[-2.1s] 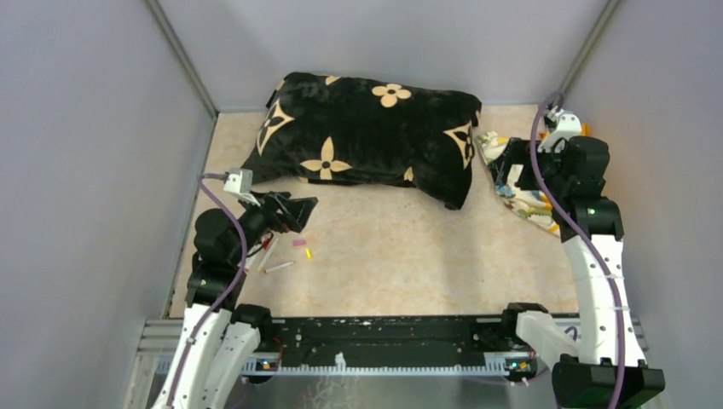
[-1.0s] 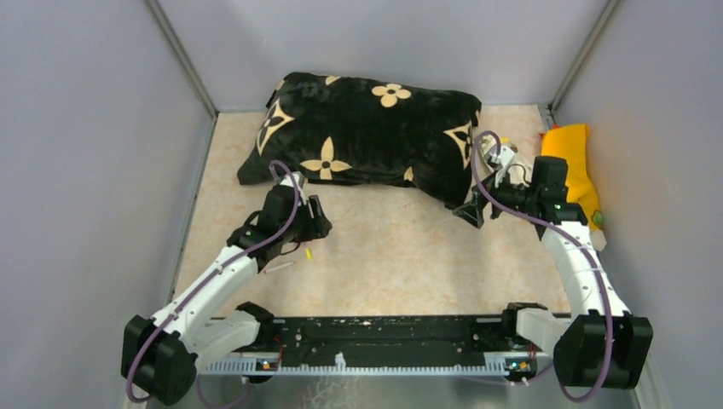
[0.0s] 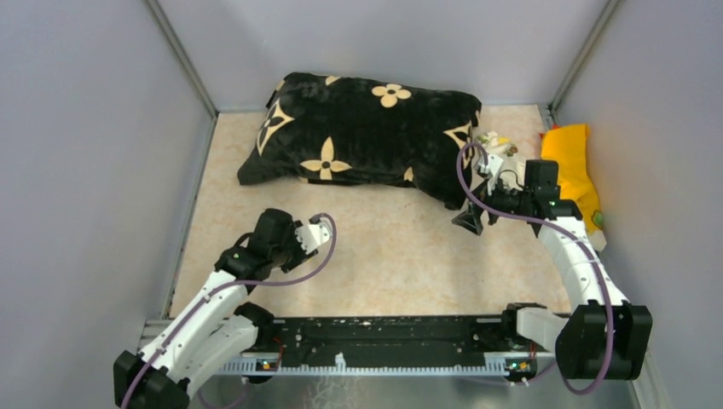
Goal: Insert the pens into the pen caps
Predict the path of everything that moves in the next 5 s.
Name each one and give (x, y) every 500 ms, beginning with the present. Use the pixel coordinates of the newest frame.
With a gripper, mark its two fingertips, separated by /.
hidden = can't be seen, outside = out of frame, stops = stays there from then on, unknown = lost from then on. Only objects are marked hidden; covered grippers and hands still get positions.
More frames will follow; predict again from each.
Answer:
robot's left gripper: (292, 241)/(300, 256) (290, 262)/(295, 274) (284, 263)/(288, 273) (292, 266)/(293, 266) (297, 266)/(297, 266) (305, 225)/(307, 228) (312, 204)/(328, 204) (294, 204)/(318, 197) (280, 154)/(313, 160) (269, 135)/(305, 139) (274, 175)/(306, 169)
robot's right gripper: (452, 220)/(465, 199) (451, 221)/(464, 199) (446, 225)/(458, 204) (444, 227)/(456, 205) (444, 226)/(457, 205) (444, 227)/(456, 205) (444, 227)/(457, 206) (433, 239)/(436, 213) (399, 232)/(385, 207) (323, 251)/(314, 229) (289, 249)/(286, 232)

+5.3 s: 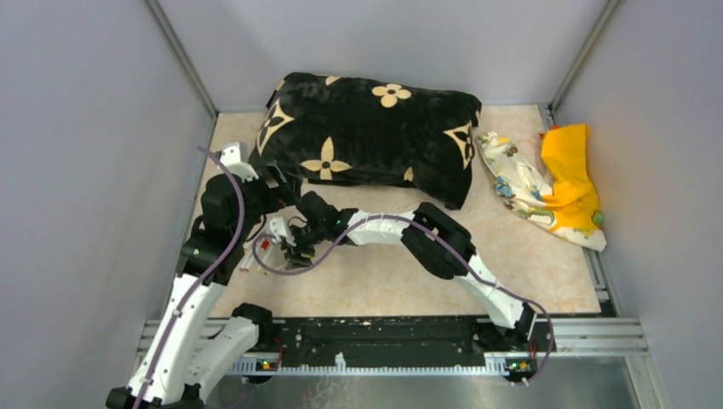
thin white pen: (278, 268) hidden hidden (342, 257) (386, 245) (397, 237) (403, 232) (402, 233) (392, 232) (382, 231) (384, 215)
robot's left gripper: (268, 185)/(300, 178) (261, 189)/(294, 182) (261, 189)/(293, 183) (276, 186)/(304, 182) (314, 196)/(332, 200) (342, 212)/(353, 214) (381, 234)/(389, 239) (392, 240)/(396, 243) (399, 250)/(399, 250) (387, 249)/(387, 250) (381, 207)/(382, 208)
robot's right gripper: (284, 269)/(280, 252) (279, 271)/(278, 267) (297, 266)/(297, 266) (332, 268)/(332, 268) (386, 245)/(386, 245) (398, 242)/(398, 242) (403, 234)/(403, 234) (401, 234)/(401, 234) (398, 239)/(398, 239) (407, 218)/(404, 198) (416, 202)/(417, 195)

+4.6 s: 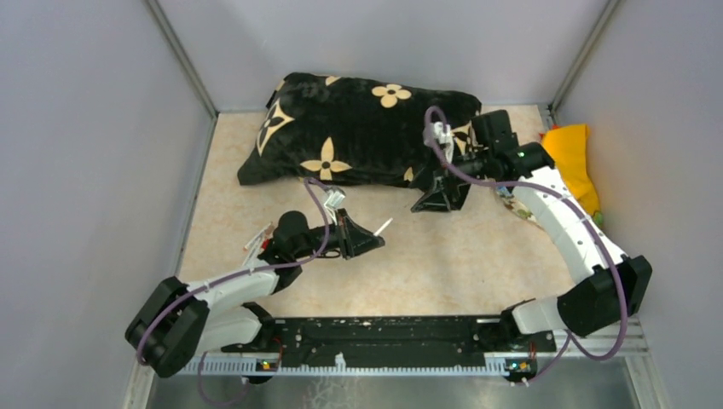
thin white pen: (380, 230) (386, 210) (397, 192) (405, 193) (411, 198) (413, 208) stops
robot's left gripper: (384, 240)/(384, 241) (385, 201)/(386, 202) (407, 201)/(408, 202) (423, 206)/(424, 207) (420, 202)/(421, 202) (403, 212)/(420, 233) (416, 220)/(429, 239) (426, 225)/(426, 225) (428, 219)/(428, 220) (424, 215)/(425, 216) (420, 218)/(425, 222)
robot's right gripper: (412, 208)/(410, 189) (415, 200)/(416, 196) (415, 194)/(415, 187) (409, 194)/(406, 188) (405, 195)/(405, 194) (409, 202)/(409, 202) (411, 215)/(410, 215) (409, 217)/(409, 217) (405, 214)/(405, 209) (399, 211)/(399, 209) (399, 214)/(399, 214)

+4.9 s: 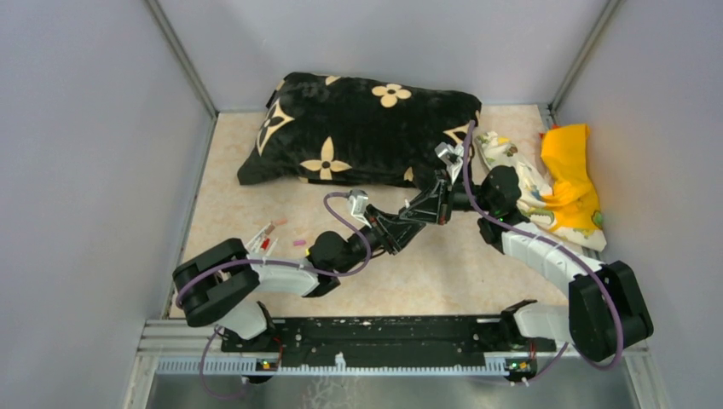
thin white pen: (411, 214) (412, 214) (412, 214) (413, 214) (419, 214) (425, 215) stops
robot's left gripper: (420, 217)/(424, 221) (424, 225)/(427, 227) (425, 226)/(425, 226) (425, 223)/(425, 223) (408, 233)/(418, 247) (333, 201)/(351, 205) (271, 227)/(285, 221) (257, 240)/(266, 231) (258, 252)/(266, 241) stops
robot's right gripper: (399, 214)/(399, 214) (401, 215)/(401, 215) (401, 216)/(401, 215) (400, 216)/(400, 215) (409, 211)/(409, 210) (414, 216)/(414, 216) stops

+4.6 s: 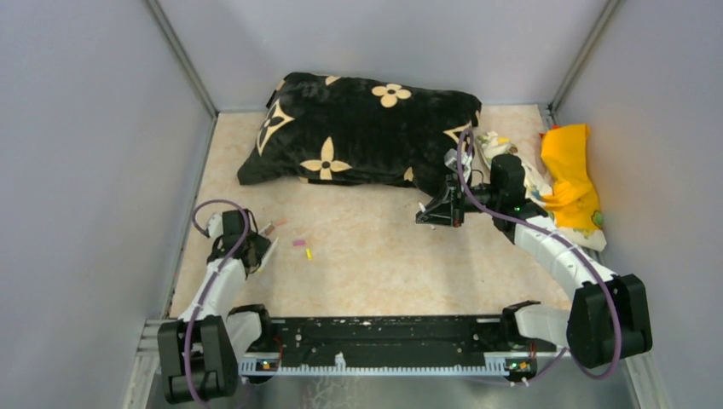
thin white pen: (426, 216) (426, 216) (427, 217) (428, 217) (428, 217) (428, 218) (428, 218) (428, 217) (430, 216) (438, 208) (444, 205)
red pen cap: hidden hidden (276, 234) (277, 233) (278, 233) (279, 231) (281, 231) (283, 233) (320, 223) (380, 238) (380, 247)
robot's left gripper: (259, 253)/(265, 243) (261, 249)/(265, 241) (275, 242)/(279, 235) (287, 236)/(293, 228) (273, 231)/(282, 224) (276, 236)/(284, 227) (276, 232)/(283, 223) (282, 233)/(284, 231) (322, 211)/(323, 210) (391, 244)/(392, 246) (380, 247)/(382, 253)
robot's right gripper: (416, 217)/(416, 217) (416, 218)/(416, 217) (416, 218)/(416, 218) (417, 218)/(417, 218) (417, 218)/(417, 218) (418, 218)/(418, 218) (417, 218)/(417, 218) (417, 218)/(417, 217) (418, 218)/(418, 218) (432, 209)/(432, 208) (437, 206)/(437, 206)

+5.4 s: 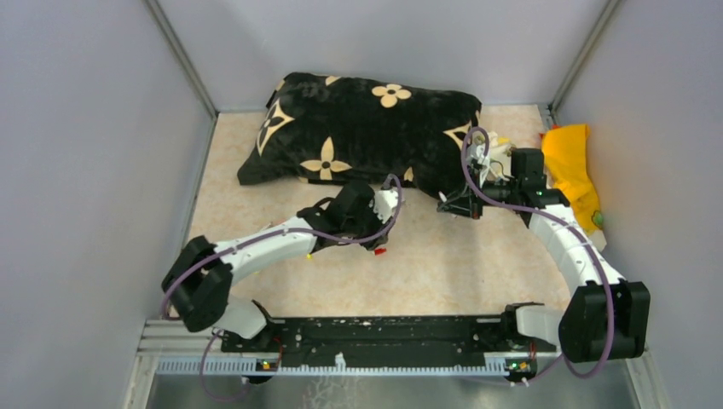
robot's left gripper: (381, 231)/(387, 241) (378, 266)/(378, 266) (378, 261)/(378, 261) (376, 236)/(376, 236) (373, 218)/(378, 218) (350, 203)/(377, 204) (364, 227)/(380, 222) (363, 236)/(379, 231) (369, 238)/(384, 234) (372, 239)/(381, 236) (374, 240)/(377, 239)

